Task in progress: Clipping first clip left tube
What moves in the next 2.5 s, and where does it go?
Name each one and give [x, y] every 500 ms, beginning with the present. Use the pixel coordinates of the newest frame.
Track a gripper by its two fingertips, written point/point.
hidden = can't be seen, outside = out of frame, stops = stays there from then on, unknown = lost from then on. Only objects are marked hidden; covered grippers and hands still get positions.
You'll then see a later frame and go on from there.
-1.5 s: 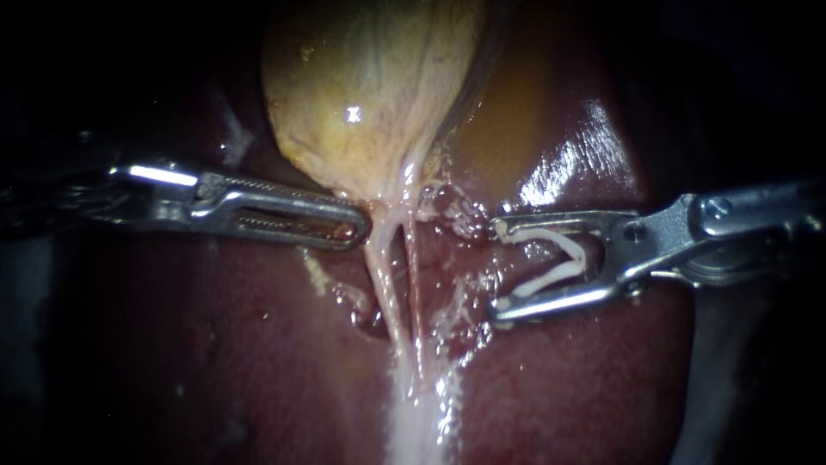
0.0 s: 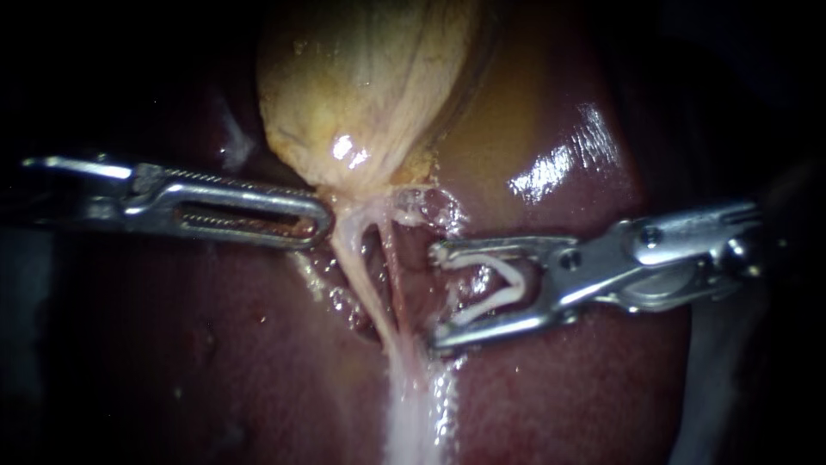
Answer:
white surgical clip: [483, 287] [425, 315] [388, 342] [379, 367] [366, 363] [366, 355]
right gripper: [434, 253]/[434, 341] [375, 281]/[377, 367] [336, 310]/[339, 393] [329, 344]/[329, 420] [314, 365]/[314, 382] [314, 355]/[315, 372]

